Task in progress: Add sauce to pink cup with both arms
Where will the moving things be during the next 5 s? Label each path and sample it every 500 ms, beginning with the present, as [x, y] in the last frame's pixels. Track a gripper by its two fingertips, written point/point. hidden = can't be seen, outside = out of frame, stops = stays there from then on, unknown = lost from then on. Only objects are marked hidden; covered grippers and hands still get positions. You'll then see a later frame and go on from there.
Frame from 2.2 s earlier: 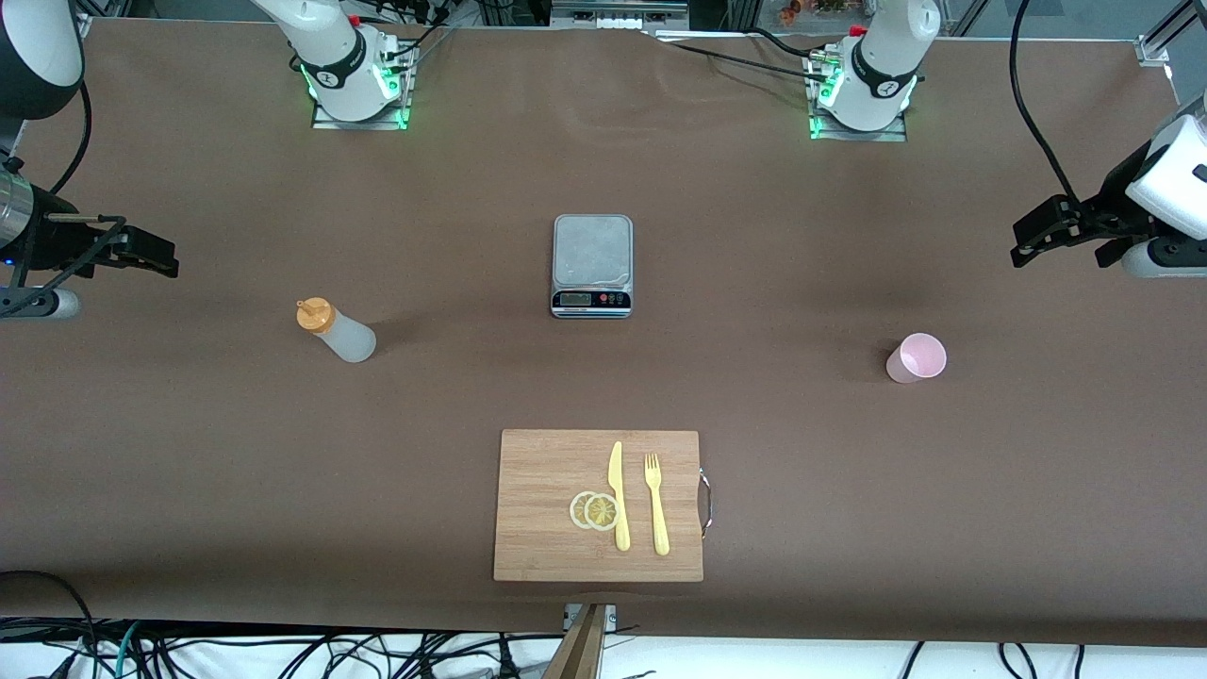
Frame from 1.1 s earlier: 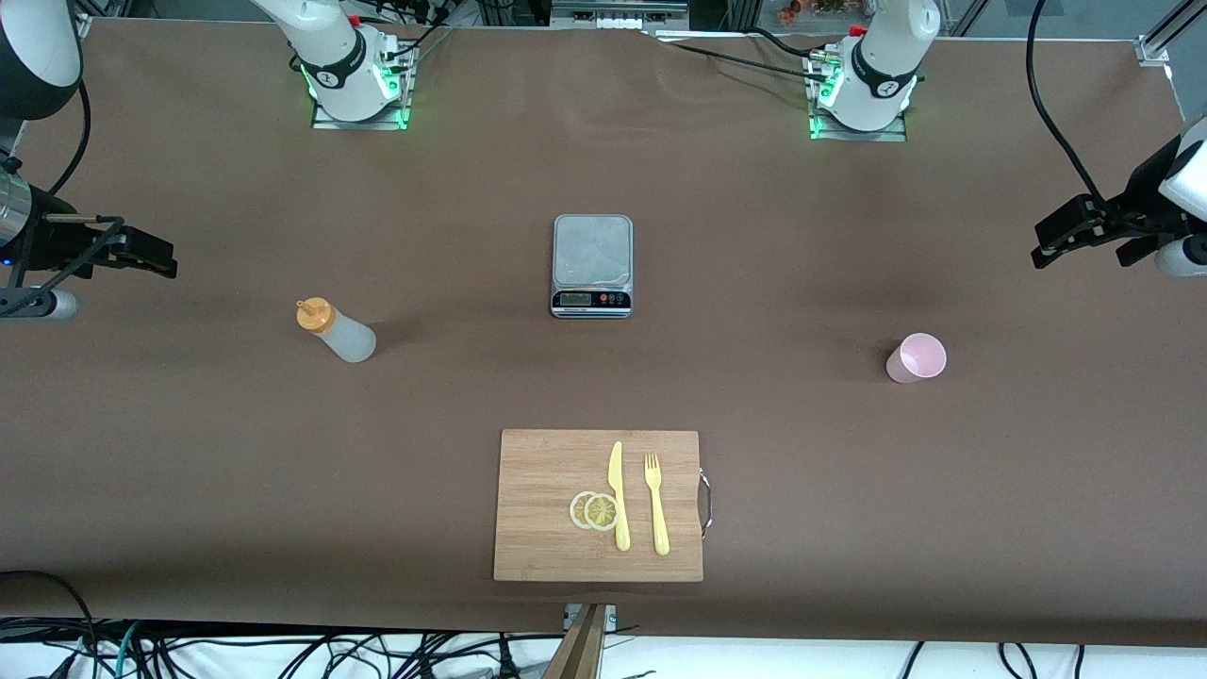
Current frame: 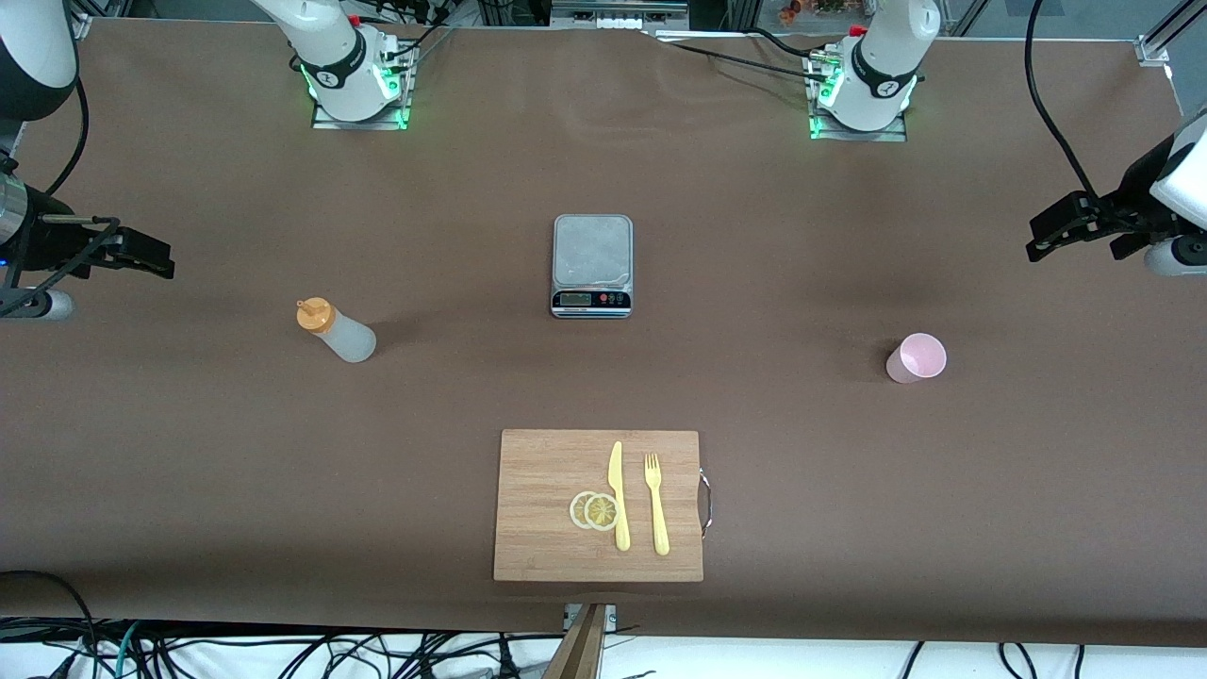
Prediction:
robot's left gripper: [1032, 254]/[1110, 251] [1022, 260]/[1098, 257] [1007, 268]/[1080, 266] [1003, 272]/[1076, 270] [982, 287]/[1051, 286] [969, 305]/[1035, 303] [963, 344]/[1023, 342] [929, 350]/[982, 347] [925, 351]/[975, 348] [918, 356]/[954, 356] [932, 359]/[935, 359]

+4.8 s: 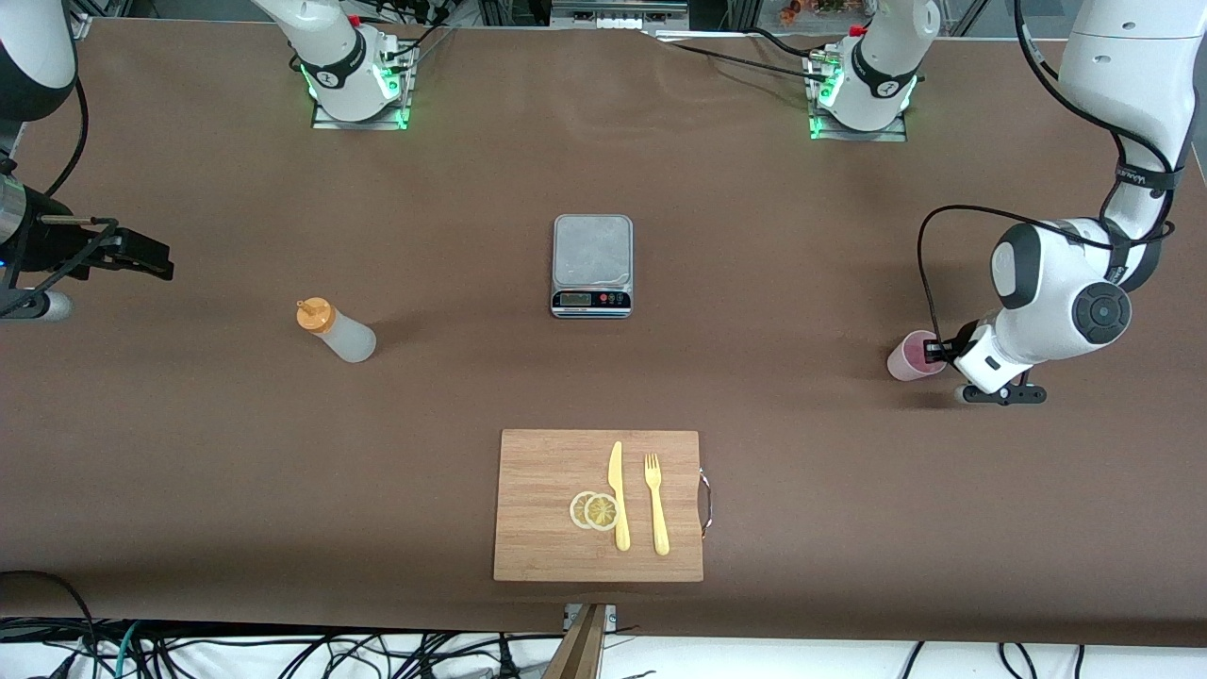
pink cup: [917, 356] [911, 358] [814, 329] [699, 281] [618, 243] [592, 234] stops
robot's left gripper: [927, 357]/[942, 357] [926, 360]/[929, 361] [837, 335]/[839, 336] [701, 271]/[704, 272] [624, 241]/[626, 241] [605, 228]/[607, 228] [608, 235]/[612, 235] [596, 240]/[626, 239] [631, 258]/[683, 254] [749, 272]/[806, 268] [872, 255]/[938, 255]
robot's right gripper: [89, 273]/[166, 273] [89, 273]/[166, 273] [88, 273]/[165, 273] [88, 273]/[165, 273] [87, 273]/[164, 274] [87, 273]/[164, 274] [87, 273]/[164, 274] [87, 273]/[164, 274] [87, 273]/[164, 274] [87, 273]/[163, 274] [117, 284]/[188, 283]

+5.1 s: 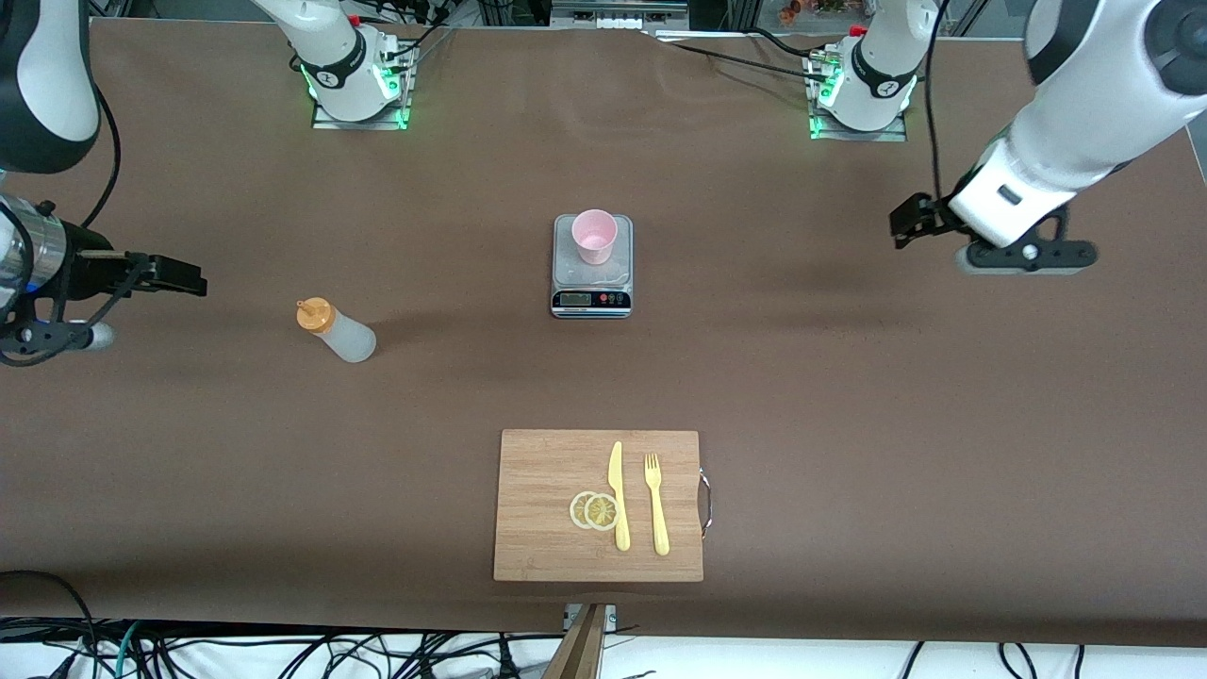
robot's left gripper: [901, 241]/[970, 241] [977, 226]/[1054, 227] [972, 233]/[1048, 234] [979, 240]/[1056, 240] [981, 258]/[1057, 256] stops
robot's right gripper: [131, 290]/[200, 289] [143, 314]/[204, 294] [168, 346]/[205, 305] [236, 360]/[249, 309] [272, 347]/[274, 295] [306, 348]/[303, 296] [323, 342]/[319, 291] [327, 341]/[323, 290] [341, 342]/[338, 292] [359, 345]/[357, 297] [369, 338]/[368, 318]

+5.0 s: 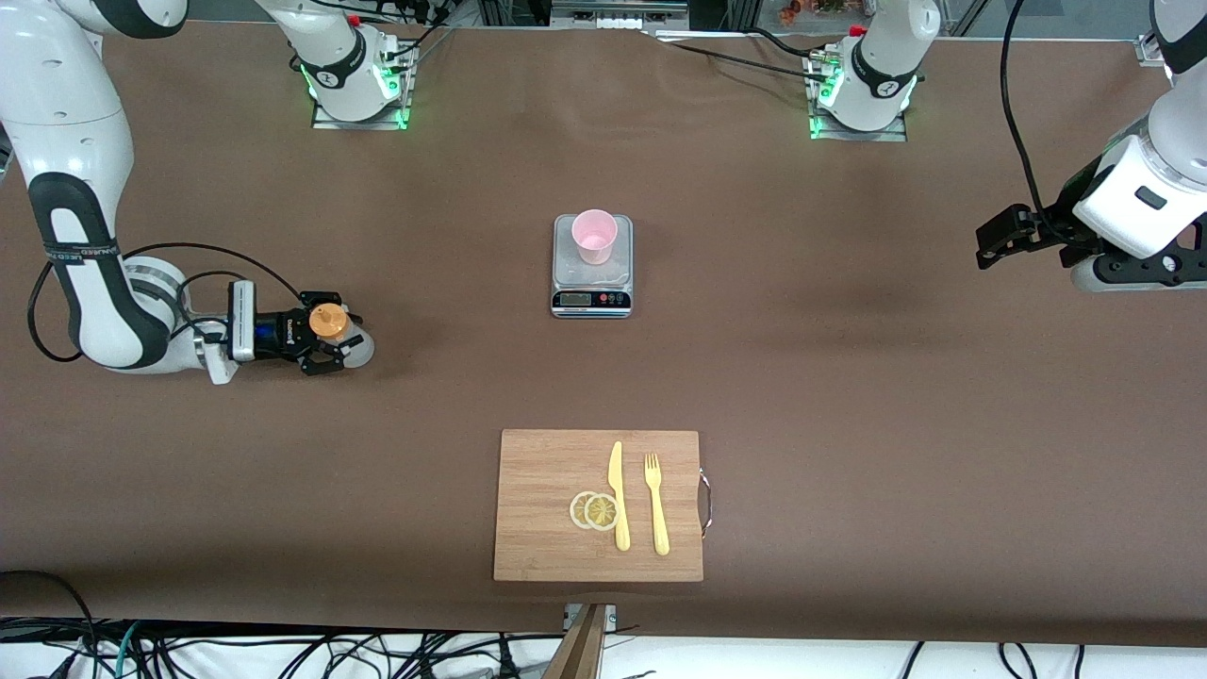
sauce bottle with orange cap: [341, 336] [345, 360] [378, 366] [417, 351] [464, 322] [494, 301] [511, 287] [518, 270] [524, 256] stops
robot's right gripper: [369, 338]/[368, 318] [378, 363]/[378, 352] [412, 375]/[411, 364] [448, 357]/[447, 346] [490, 332]/[489, 321] [519, 316]/[517, 305] [525, 304]/[523, 293] [530, 284]/[526, 274] [535, 268]/[532, 258] [529, 263]/[525, 253] [525, 267]/[521, 256]

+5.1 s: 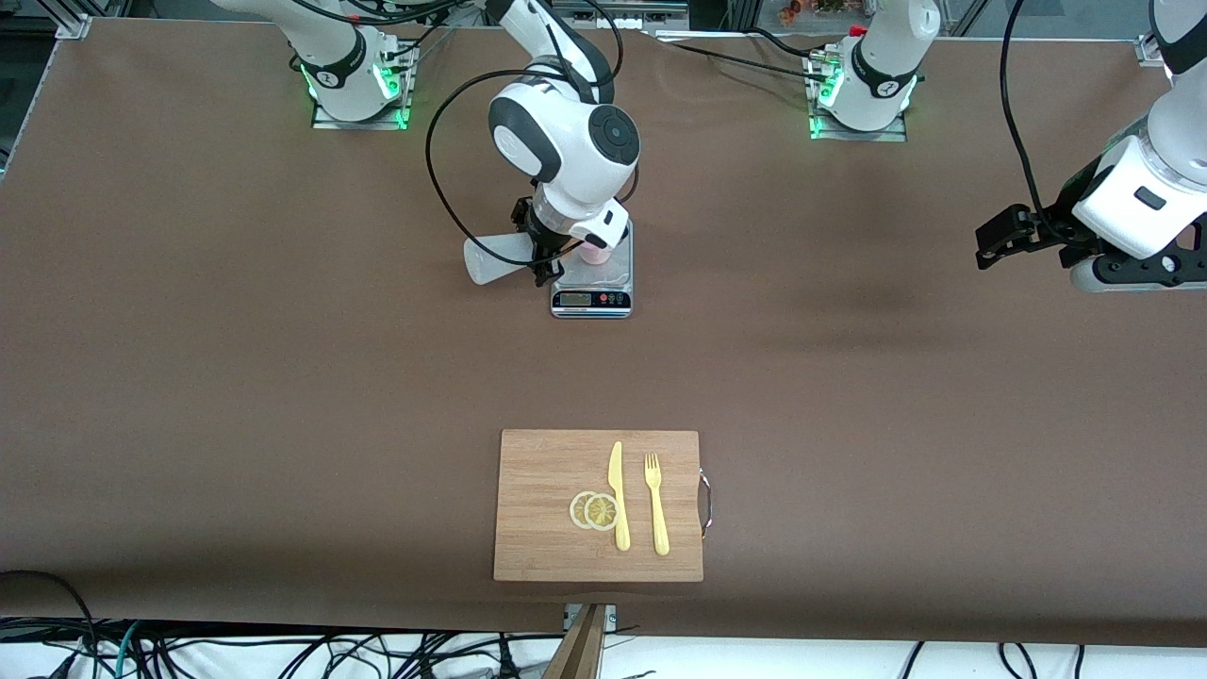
sauce bottle with orange cap: [521, 251] [512, 258] [503, 266] [495, 273] [459, 307] [414, 336] [363, 352] [331, 346] [319, 340] [313, 333] [313, 326]
robot's right gripper: [525, 267]/[521, 256] [525, 266]/[521, 256] [524, 268]/[519, 258] [515, 282]/[511, 271] [492, 309]/[488, 299] [446, 342]/[444, 331] [398, 355]/[396, 344] [366, 348]/[364, 337] [351, 335]/[349, 325] [342, 327]/[341, 317] [341, 320]/[340, 310]

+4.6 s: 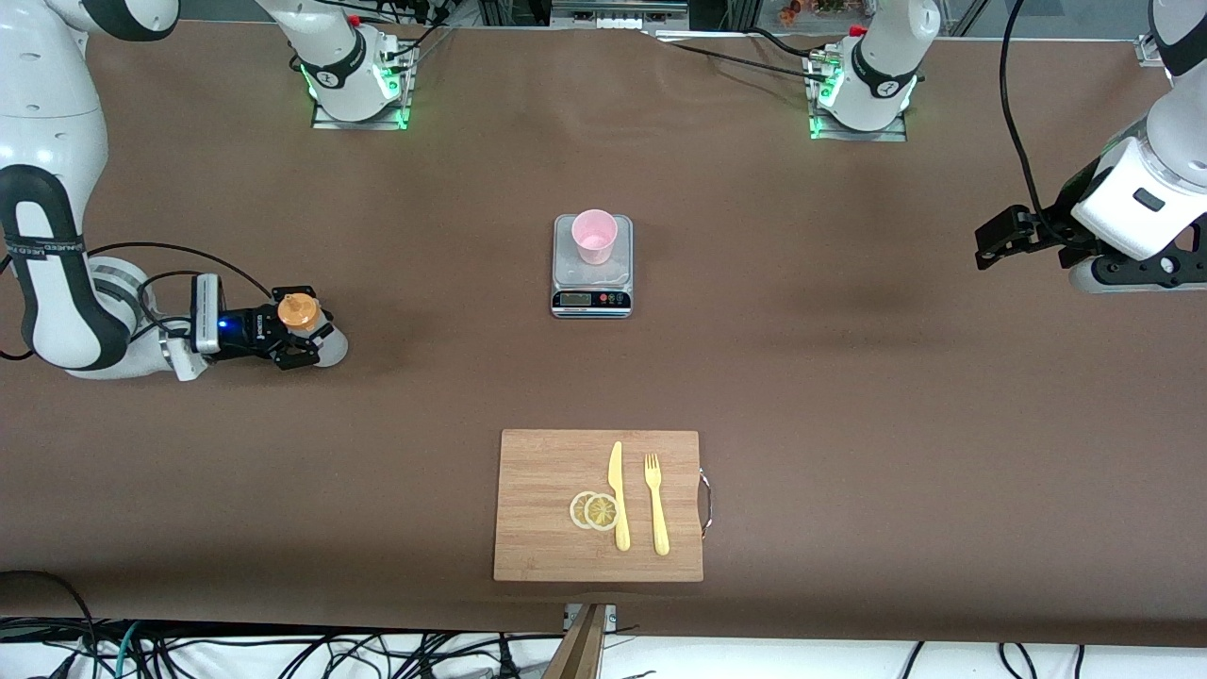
robot's right gripper: [342, 325]/[341, 315] [340, 319]/[339, 309] [345, 318]/[345, 307] [347, 323]/[346, 304] [335, 343]/[333, 294] [291, 364]/[294, 314] [268, 370]/[272, 319] [249, 368]/[250, 315] [201, 387]/[204, 330] [206, 388]/[215, 335] [200, 362]/[235, 317]

